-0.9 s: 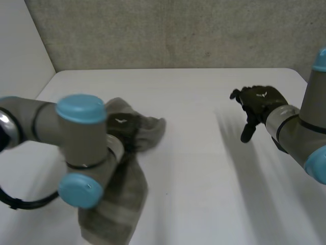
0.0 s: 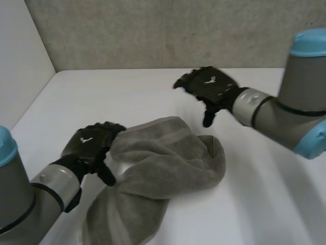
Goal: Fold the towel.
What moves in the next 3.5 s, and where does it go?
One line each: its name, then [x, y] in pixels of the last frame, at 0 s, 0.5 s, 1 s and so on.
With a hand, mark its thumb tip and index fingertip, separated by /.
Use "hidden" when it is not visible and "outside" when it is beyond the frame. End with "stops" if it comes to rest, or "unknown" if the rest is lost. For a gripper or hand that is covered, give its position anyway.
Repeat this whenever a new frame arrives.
gray towel: [148, 181] [148, 181] [155, 163] [152, 131] [149, 98] [147, 83] [168, 166] [172, 173]
left robot hand: [112, 182]/[125, 129] [110, 210]/[119, 170] [118, 164]/[124, 143] [102, 125]/[107, 103] [87, 85]/[89, 62] [81, 68]/[83, 45] [94, 168]/[99, 151] [86, 186]/[91, 168]
right robot hand: [206, 125]/[174, 87] [188, 157]/[151, 132] [203, 114]/[188, 100] [211, 87]/[201, 72] [219, 60]/[213, 45] [223, 67]/[219, 55] [224, 191]/[196, 157] [197, 149]/[169, 119]

